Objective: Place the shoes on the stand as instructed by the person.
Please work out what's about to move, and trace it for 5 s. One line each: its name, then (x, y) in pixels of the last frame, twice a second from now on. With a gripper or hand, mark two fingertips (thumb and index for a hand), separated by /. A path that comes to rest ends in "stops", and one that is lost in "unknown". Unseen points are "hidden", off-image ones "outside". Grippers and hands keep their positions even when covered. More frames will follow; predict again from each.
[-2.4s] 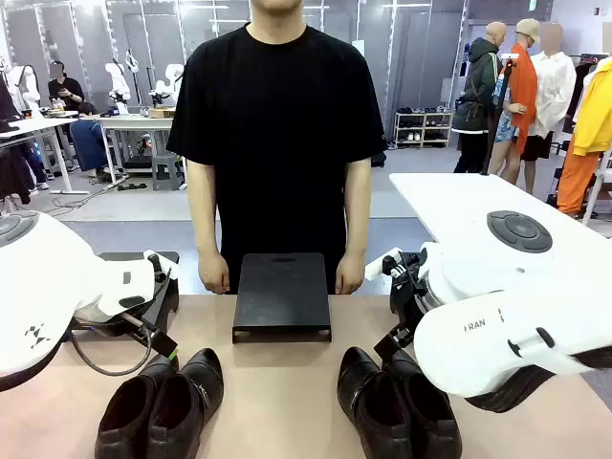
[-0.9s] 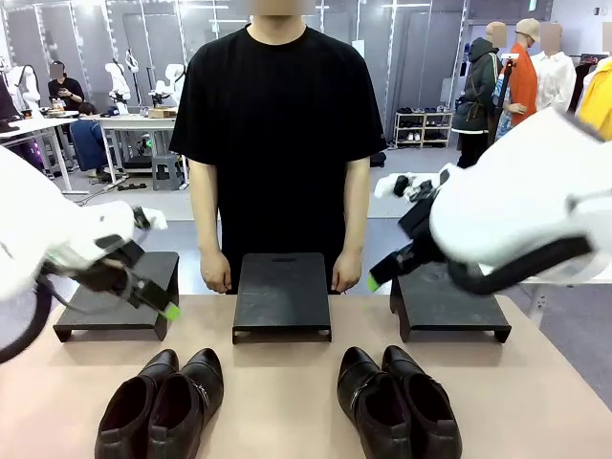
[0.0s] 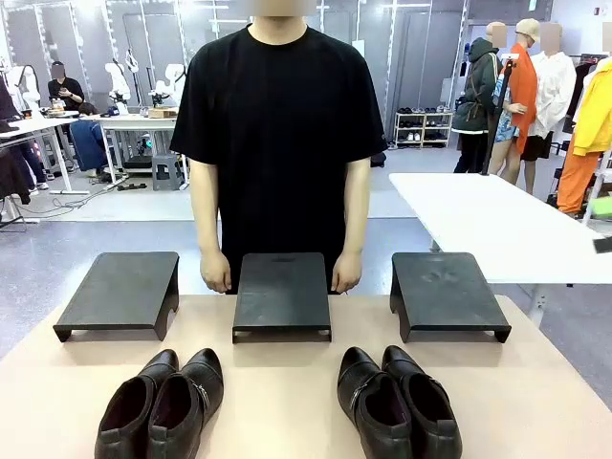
hand on the left: (229, 287)/(224, 292) (225, 275)/(217, 276) (195, 160)/(184, 156) (234, 163)/(238, 171) (255, 195)/(260, 214) (266, 219)/(267, 246) (272, 218)/(271, 244) (279, 217)/(276, 243) stops
hand on the right: (333, 289)/(339, 292) (334, 289)/(341, 292) (342, 289)/(349, 293) (360, 288)/(365, 292) (351, 282)/(357, 286) (341, 276)/(347, 280) (350, 277)/(355, 281) (358, 277)/(363, 282) stops
robot's left gripper: outside outside outside outside outside outside outside outside (93, 274)/(49, 291) (135, 341)/(81, 351) (168, 364)/(115, 374)
robot's right gripper: (584, 245)/(585, 210) outside outside stops

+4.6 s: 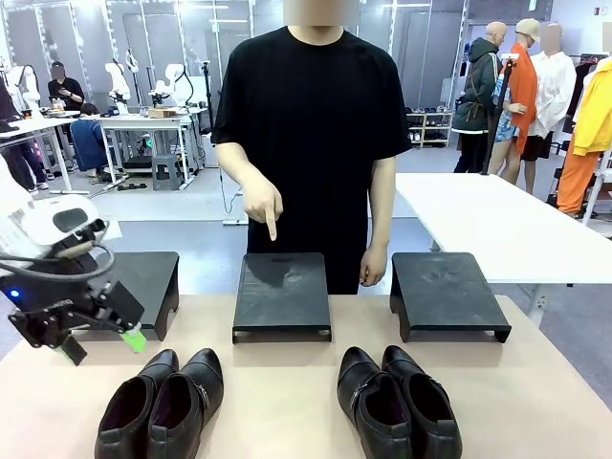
pair of black leather shoes: (160, 407) (160, 407) (160, 407) (160, 407) (159, 407) (156, 402) (149, 390) (136, 363) (133, 368) (163, 340) (205, 315)
robot's left gripper: (142, 349)/(87, 359) (173, 369)/(119, 378) (181, 396)/(127, 403) (180, 407)/(132, 412) (164, 425)/(149, 426) (160, 424)/(153, 424) (150, 397)/(145, 398) (136, 368)/(131, 368) (134, 374)/(129, 374) (164, 349)/(159, 349) (221, 300)/(217, 301)

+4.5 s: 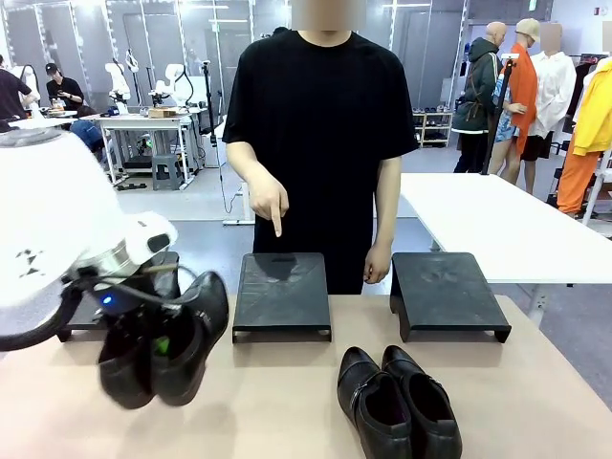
pair of black leather shoes: (163, 340) (205, 315) (248, 290) (282, 270) (281, 275) (281, 279) stops
hand on the left: (285, 211)/(279, 236) (289, 211)/(283, 236) (292, 210)/(287, 235) (295, 209)/(291, 234) (295, 210)/(290, 234) (294, 210)/(289, 234) (292, 211)/(287, 235) (288, 213)/(283, 238) (284, 215)/(278, 240) (249, 252)/(241, 256) (241, 278)/(235, 284)
hand on the right: (365, 279)/(370, 283) (370, 279)/(375, 283) (374, 278)/(380, 282) (378, 277)/(383, 282) (377, 278)/(383, 283) (376, 279)/(382, 283) (376, 279)/(381, 283) (375, 280)/(380, 284) (374, 280)/(380, 285) (369, 280)/(375, 285) (356, 279)/(361, 284)
robot's left gripper: (164, 349)/(159, 349) (221, 300)/(217, 301) (261, 275)/(257, 275) (288, 272)/(284, 272) (287, 276)/(284, 276) (284, 279)/(280, 279) (287, 281)/(274, 281) (298, 275)/(267, 273) (302, 267)/(264, 265) stops

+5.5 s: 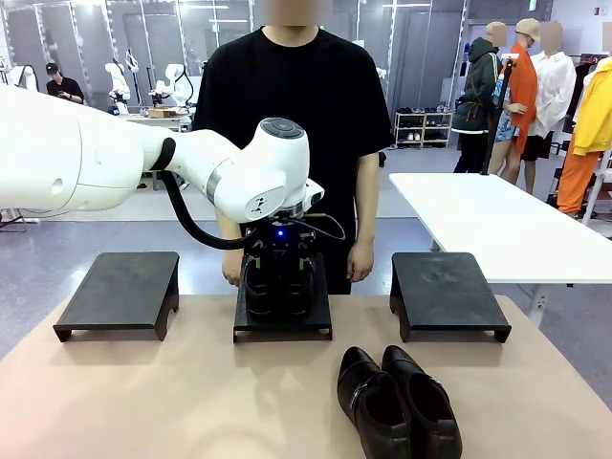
hand on the left: (243, 281)/(237, 286) (235, 285)/(228, 290) (241, 285)/(236, 291) (242, 287)/(236, 292) (240, 286)/(234, 292) (240, 286)/(235, 292) (239, 287)/(234, 293) (238, 289)/(232, 295) (233, 290)/(227, 296) (228, 292)/(222, 298) (226, 292)/(220, 298)
hand on the right: (348, 277)/(354, 282) (342, 281)/(347, 286) (347, 279)/(353, 283) (350, 275)/(356, 280) (351, 276)/(357, 281) (349, 274)/(355, 279) (377, 174)/(394, 165) (405, 73)/(432, 51) (394, 122)/(422, 115) (382, 171)/(411, 178) (375, 210)/(404, 229)
robot's left gripper: (302, 267)/(263, 265) (289, 242)/(247, 242) (220, 227)/(179, 242) (99, 238)/(77, 265) outside outside stops

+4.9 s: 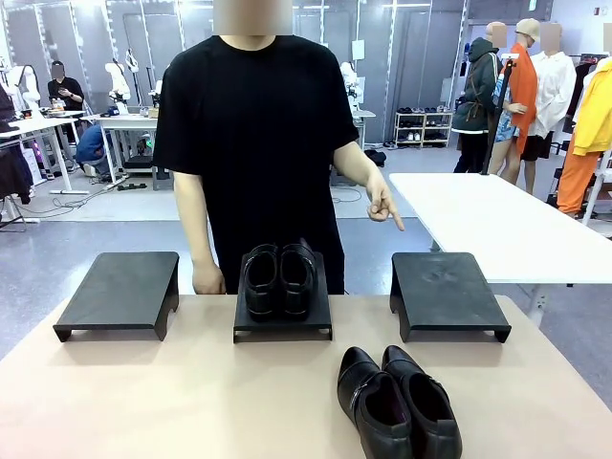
pair of black leather shoes: (400, 406) (400, 406) (400, 406) (400, 406) (400, 406) (400, 406) (400, 406) (400, 406) (403, 401) (421, 375) (439, 349)
hand on the left: (224, 293)/(218, 299) (235, 290)/(229, 295) (242, 287)/(237, 292) stops
hand on the right: (373, 210)/(403, 229) (381, 208)/(409, 229) (386, 207)/(412, 231) (385, 208)/(412, 232) (385, 208)/(411, 231) (385, 208)/(411, 231) (383, 207)/(410, 231) (382, 206)/(409, 231) stops
robot's right gripper: outside (602, 266)/(570, 235) (513, 304)/(465, 297) (475, 349)/(423, 356) (445, 372)/(394, 378) (435, 402)/(384, 407) (431, 412)/(382, 417) (402, 433)/(400, 433) (405, 428)/(400, 429) (407, 418)/(402, 418) (440, 365)/(436, 366)

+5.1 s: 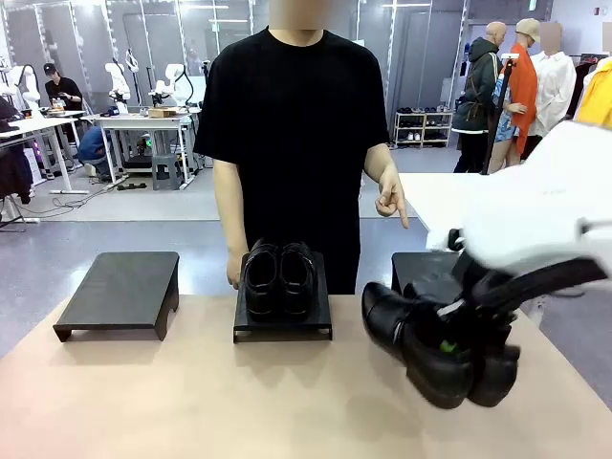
pair of black leather shoes: (443, 344) (466, 310) (464, 317) (481, 286) (472, 259) (457, 260) (451, 266) (447, 272) stops
hand on the right: (380, 203)/(407, 229) (379, 199)/(407, 225) (378, 196)/(405, 221) (376, 195)/(404, 220) (373, 193)/(401, 217) (368, 192)/(396, 215) (366, 192)/(394, 214) (367, 193)/(396, 215) (369, 194)/(399, 216) (372, 194)/(402, 217) (376, 194)/(404, 217)
robot's right gripper: (450, 353)/(446, 353) (472, 322)/(468, 322) (471, 329)/(467, 329) (489, 290)/(485, 290) (477, 265)/(474, 265) (464, 268)/(461, 268) (458, 275)/(454, 275) (452, 281)/(449, 281) (450, 284)/(447, 284) (456, 285)/(441, 283) (471, 278)/(433, 274)

